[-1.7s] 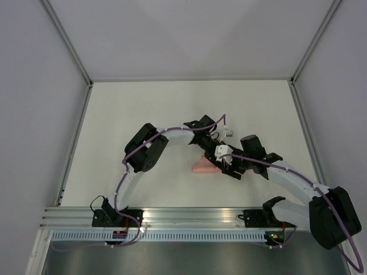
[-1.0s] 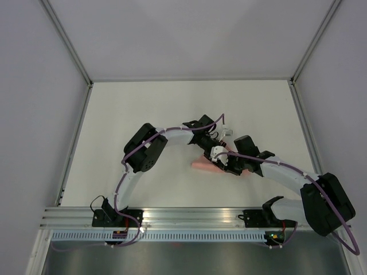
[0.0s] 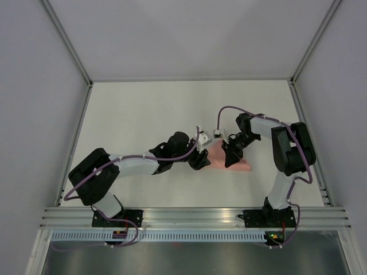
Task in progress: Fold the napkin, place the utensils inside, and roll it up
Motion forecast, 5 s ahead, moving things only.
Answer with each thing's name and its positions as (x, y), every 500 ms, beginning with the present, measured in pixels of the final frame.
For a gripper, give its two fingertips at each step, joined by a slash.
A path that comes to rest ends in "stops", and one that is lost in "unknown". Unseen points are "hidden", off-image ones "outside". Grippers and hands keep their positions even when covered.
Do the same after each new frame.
robot's left gripper: (206, 155)/(211, 162) (219, 160)/(222, 172) (223, 163)/(223, 169) (225, 165)/(225, 169) (226, 166)/(226, 169) (224, 166)/(225, 168) (223, 167)/(224, 168) (221, 165)/(223, 166) (207, 147)/(212, 150) (203, 155)/(210, 162) (218, 160)/(221, 172)
robot's right gripper: (226, 166)/(226, 164) (225, 168)/(225, 167) (226, 168)/(226, 167) (228, 165)/(229, 160) (240, 150)/(244, 142) (244, 166)/(248, 155) (227, 172)/(229, 158) (225, 167)/(226, 163) (225, 165)/(225, 162) stops

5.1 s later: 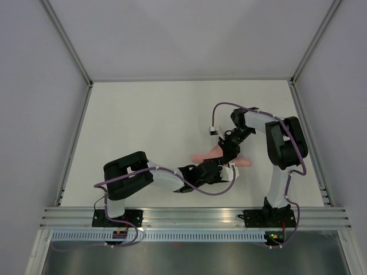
pink napkin: (221, 158) (221, 158) (221, 159) (221, 159) (221, 160) (220, 165) (219, 168) (219, 169) (219, 167) (220, 165) (221, 164)
robot's left gripper: (218, 160)/(221, 171) (220, 157)/(223, 166) (222, 160)/(223, 164) (223, 160)/(223, 164) (222, 161)/(223, 164) (221, 166)/(222, 168) (221, 170)/(222, 171) (221, 170)/(222, 171) (220, 168)/(223, 171) (209, 149)/(213, 152) (208, 146)/(214, 153)
robot's right gripper: (224, 163)/(224, 161) (224, 164)/(224, 162) (225, 164)/(225, 160) (230, 151)/(232, 143) (240, 153)/(245, 141) (227, 172)/(230, 157) (223, 170)/(226, 157) (224, 175)/(226, 163) (225, 172)/(225, 168) (226, 169)/(226, 166) (227, 167)/(227, 165)

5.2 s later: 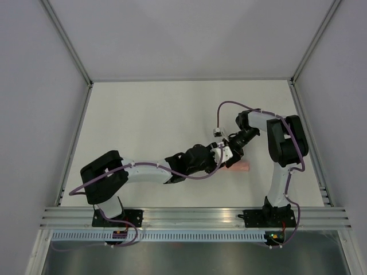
pink napkin: (221, 163) (221, 162) (221, 161) (222, 161) (222, 161) (222, 162) (220, 160) (220, 164) (220, 166) (218, 162) (213, 151)
robot's left gripper: (217, 151)/(222, 161) (219, 159)/(221, 171) (221, 156)/(223, 167) (223, 161)/(223, 166) (223, 161)/(224, 166) (222, 160)/(223, 164) (221, 160)/(222, 163) (222, 164)/(223, 166) (221, 165)/(223, 168) (214, 148)/(218, 151) (192, 125)/(199, 126)
robot's right gripper: (227, 166)/(227, 164) (227, 166)/(227, 164) (227, 166)/(227, 164) (228, 166)/(228, 163) (231, 156)/(235, 149) (242, 145)/(248, 137) (236, 160)/(241, 148) (225, 170)/(228, 156) (225, 168)/(226, 162) (223, 165)/(224, 161) (216, 154)/(218, 151)

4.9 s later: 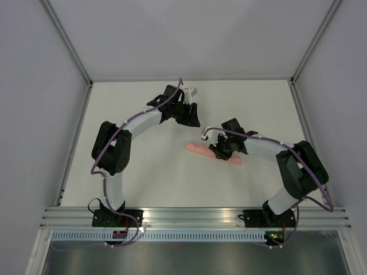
pink napkin: (213, 154) (210, 136) (205, 125) (202, 122) (201, 123) stops
robot's left gripper: (193, 125)/(200, 126) (185, 139)/(192, 140) (184, 135)/(191, 136) (186, 130)/(192, 129) (189, 121)/(193, 120) (190, 119)/(195, 118) (190, 119)/(195, 118) (191, 119)/(195, 118) (190, 119)/(196, 117) (186, 118)/(193, 116) (176, 110)/(184, 109)
robot's right gripper: (217, 157)/(219, 154) (211, 140)/(214, 138) (205, 129)/(208, 129) (202, 126)/(204, 127) (200, 127)/(202, 127) (197, 128)/(201, 129) (197, 129)/(201, 130) (197, 129)/(204, 130) (200, 129)/(207, 130) (203, 121)/(211, 121) (252, 108)/(262, 108)

